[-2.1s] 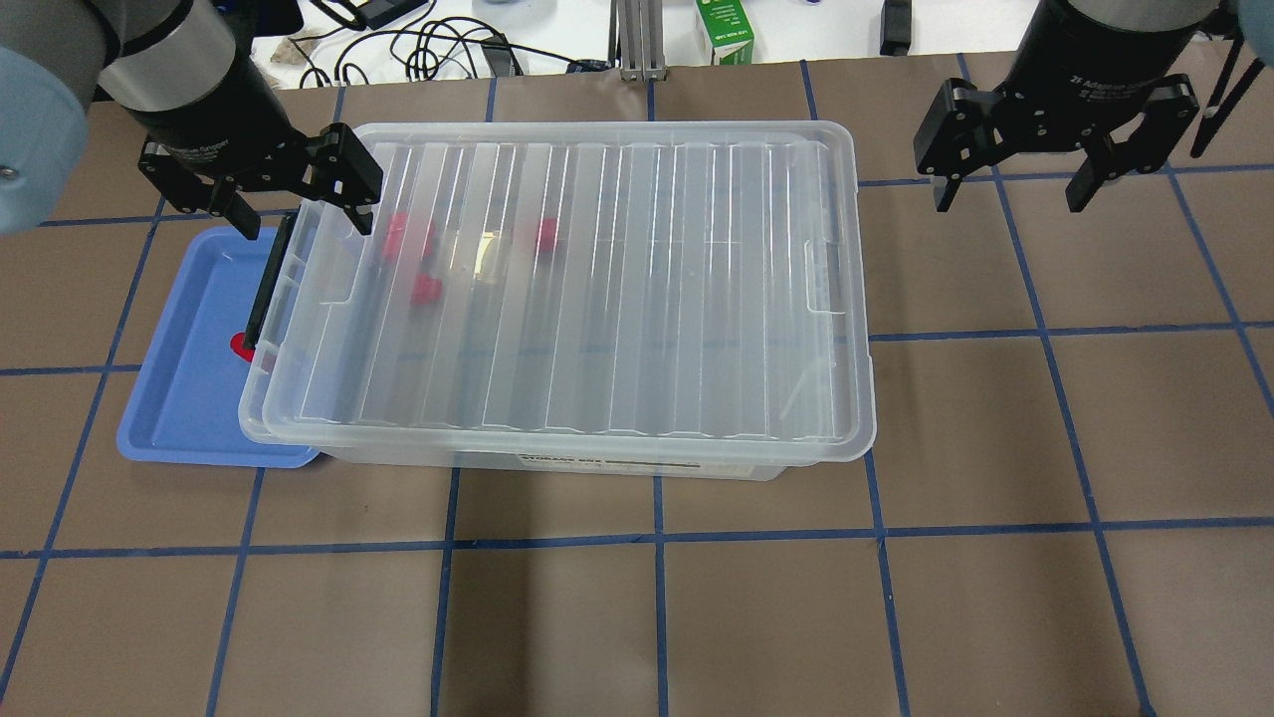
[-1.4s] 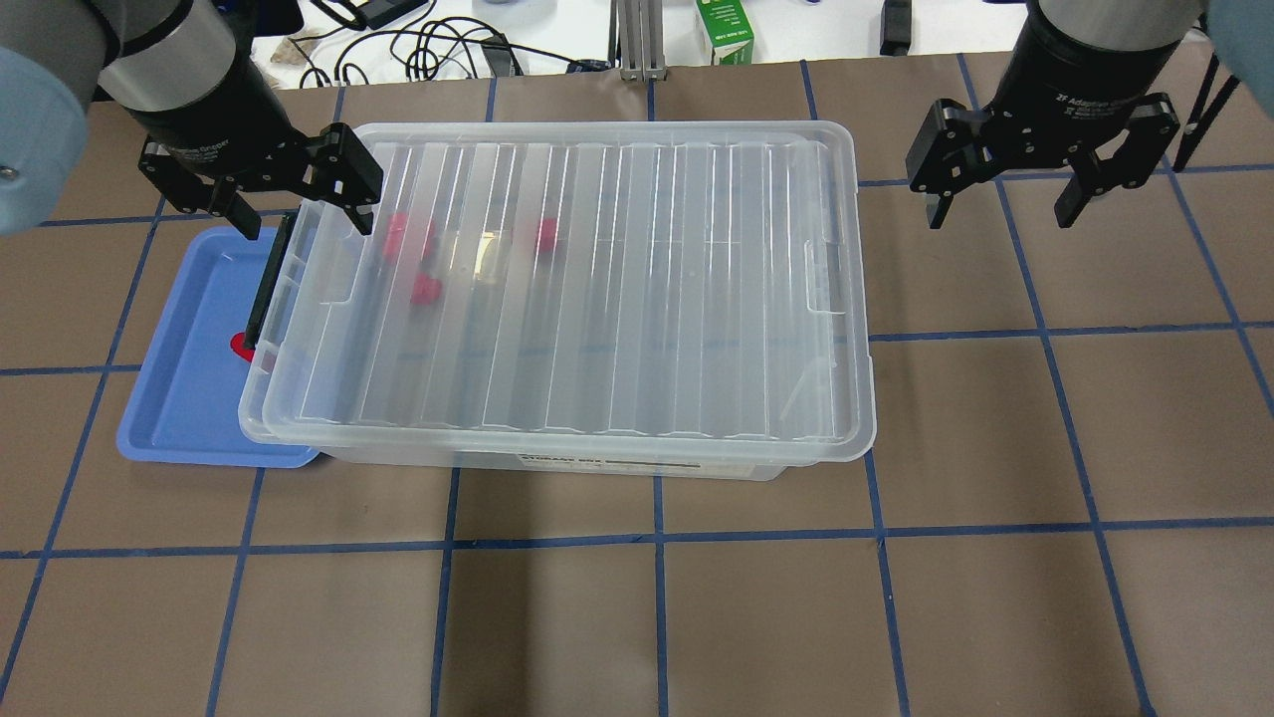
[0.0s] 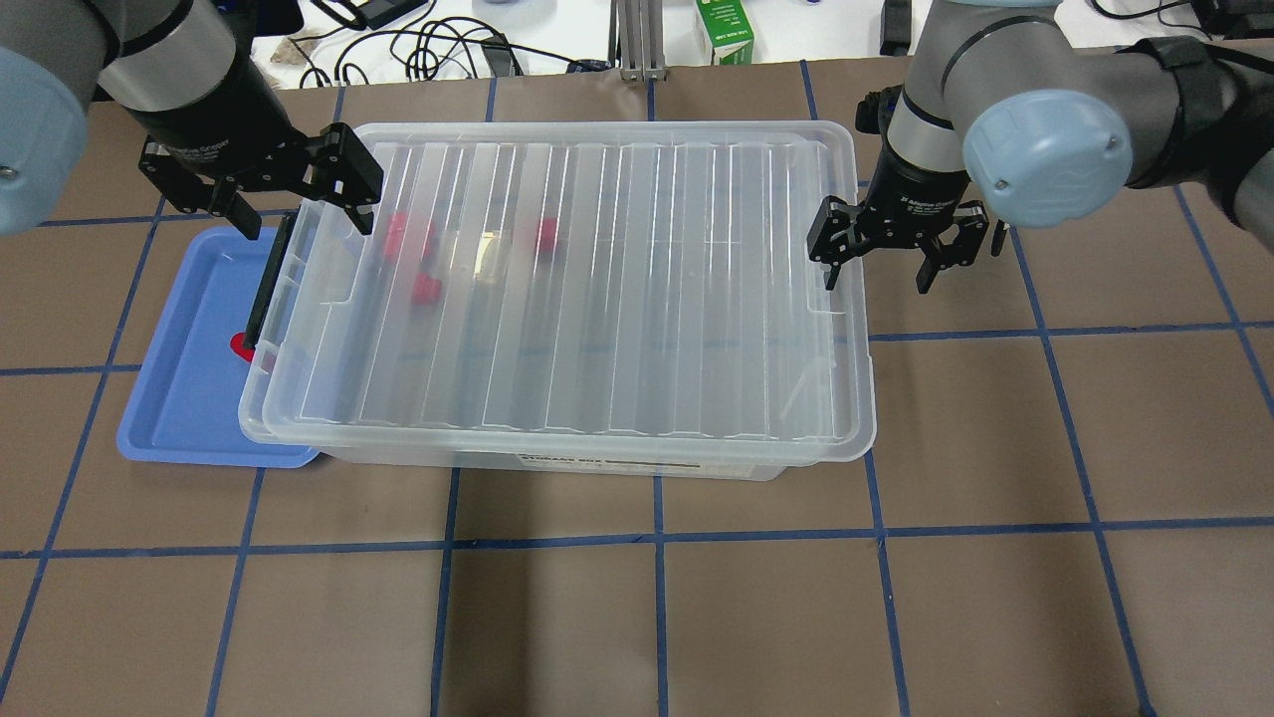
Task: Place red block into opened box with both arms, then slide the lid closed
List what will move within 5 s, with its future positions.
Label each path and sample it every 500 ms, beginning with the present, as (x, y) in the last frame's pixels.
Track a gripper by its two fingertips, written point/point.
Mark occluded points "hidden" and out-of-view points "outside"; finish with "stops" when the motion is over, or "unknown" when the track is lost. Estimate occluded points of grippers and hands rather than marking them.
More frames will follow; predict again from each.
clear plastic lid: (581, 281) (591, 281) (611, 279) (635, 277) (659, 277) (683, 277) (717, 277) (747, 277) (761, 277) (768, 278) (776, 279)
robot's left gripper: (262, 231)/(365, 225) (262, 231)/(365, 225) (262, 231)/(365, 225) (262, 231)/(365, 225) (262, 231)/(365, 225) (262, 231)/(365, 225) (262, 231)/(364, 225) (262, 231)/(365, 225) (262, 231)/(365, 225) (257, 232)/(361, 226) (221, 236)/(322, 222)
robot's right gripper: (833, 283)/(917, 287) (839, 284)/(923, 286) (858, 278)/(944, 278) (890, 271)/(977, 271) (921, 263)/(1008, 263) (952, 251)/(1039, 248) (978, 246)/(1065, 241) (1006, 247)/(1093, 238) (1025, 240)/(1113, 227) (1030, 242)/(1118, 228) (1049, 243)/(1137, 230)

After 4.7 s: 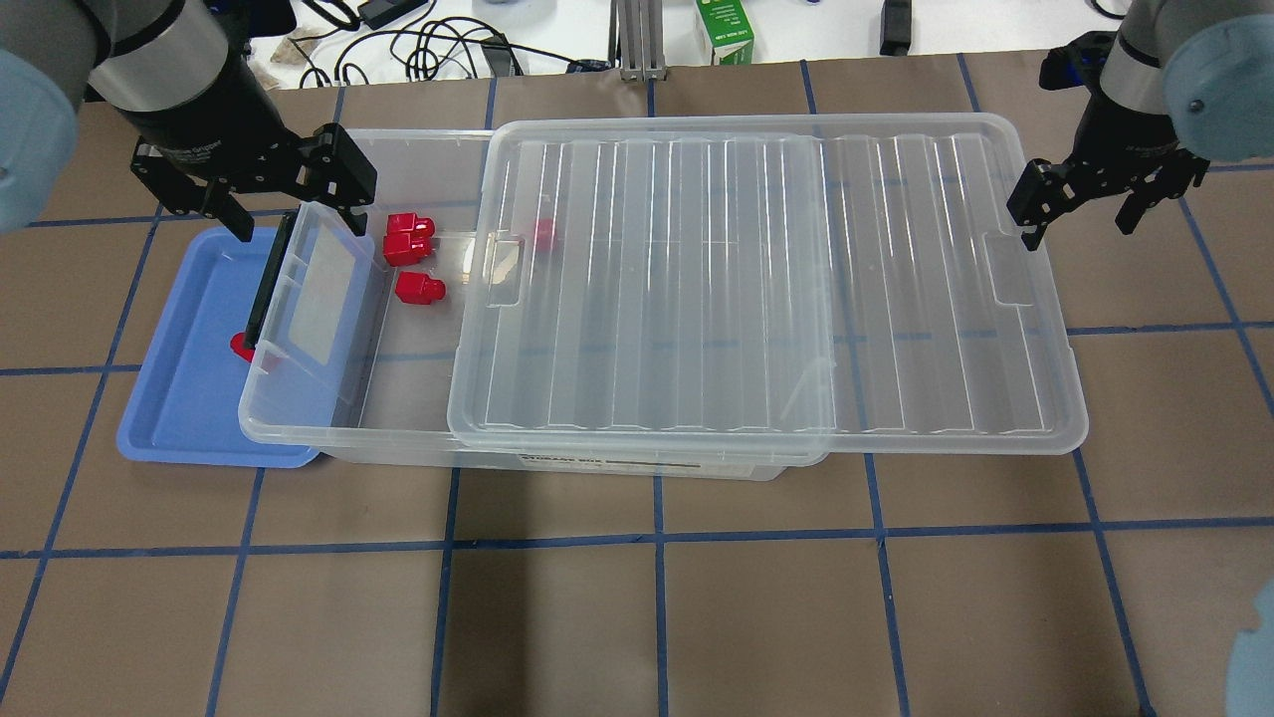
red block: (247, 347) (247, 347) (247, 347) (247, 347) (247, 347) (247, 347) (247, 347) (247, 347) (247, 347) (198, 290) (261, 283)
robot's left gripper: (248, 233)/(351, 225) (190, 242)/(288, 223) (128, 263)/(221, 236) (99, 282)/(182, 252) (141, 310)/(209, 272) (183, 331)/(241, 288) (210, 361)/(263, 318) (232, 372)/(275, 336) (245, 356)/(266, 339) (192, 303)/(215, 286) (210, 237)/(238, 222)
robot's right gripper: (1038, 243)/(1126, 229) (1051, 242)/(1140, 229) (1062, 219)/(1156, 206) (1104, 180)/(1212, 165) (1107, 173)/(1218, 158) (1107, 178)/(1218, 163) (1105, 184)/(1215, 169) (1102, 185)/(1212, 171) (1097, 185)/(1206, 171) stops

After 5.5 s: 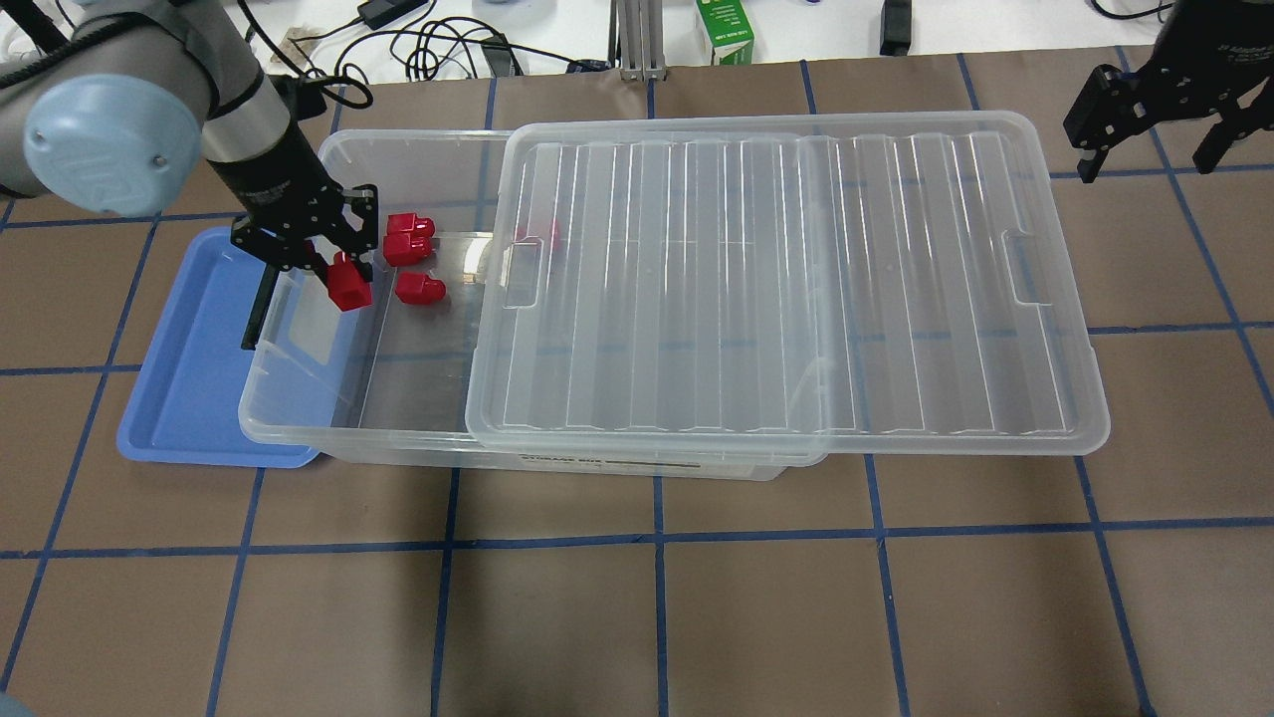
clear plastic lid: (790, 279) (790, 279) (790, 279) (790, 279) (790, 279) (790, 279) (790, 279) (790, 279) (790, 279) (780, 278) (757, 275)
red block: (346, 283) (379, 319) (403, 350) (409, 364) (416, 369) stops
robot's left gripper: (336, 285)/(366, 277) (383, 336)/(411, 332) (395, 350)/(421, 349) (403, 365)/(428, 364) (382, 354)/(437, 351) (345, 311)/(421, 305) (316, 255)/(406, 247) (276, 251)/(376, 247) (268, 237)/(368, 231) stops
robot's right gripper: (1088, 175)/(1196, 166) (1088, 179)/(1195, 170) (1087, 191)/(1193, 182) (1085, 188)/(1190, 180) (1088, 181)/(1193, 171) (1086, 190)/(1190, 181) (1081, 241)/(1180, 237) (1098, 272)/(1197, 272) (1083, 288)/(1178, 290) (1071, 280)/(1165, 281) (1029, 266)/(1120, 261)

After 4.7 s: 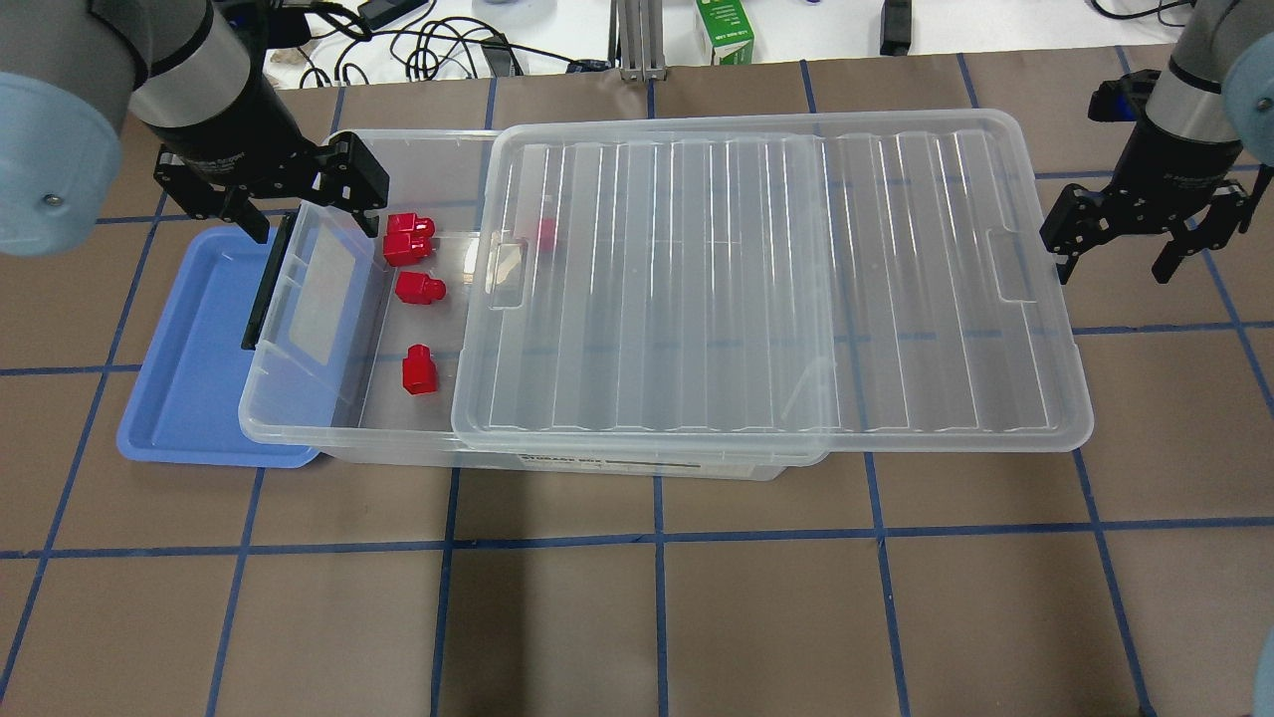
clear plastic lid: (774, 277) (740, 274) (680, 271) (664, 271) (636, 272) (619, 276) (605, 279) stops
robot's right gripper: (1059, 276)/(1152, 275) (1010, 261)/(1099, 256) (964, 260)/(1050, 252) (935, 258)/(1020, 250) (920, 254)/(1006, 245) (894, 253)/(980, 243) (875, 255)/(961, 246) (868, 252)/(954, 244) (879, 243)/(966, 233) (894, 238)/(982, 226) (894, 232)/(992, 230)

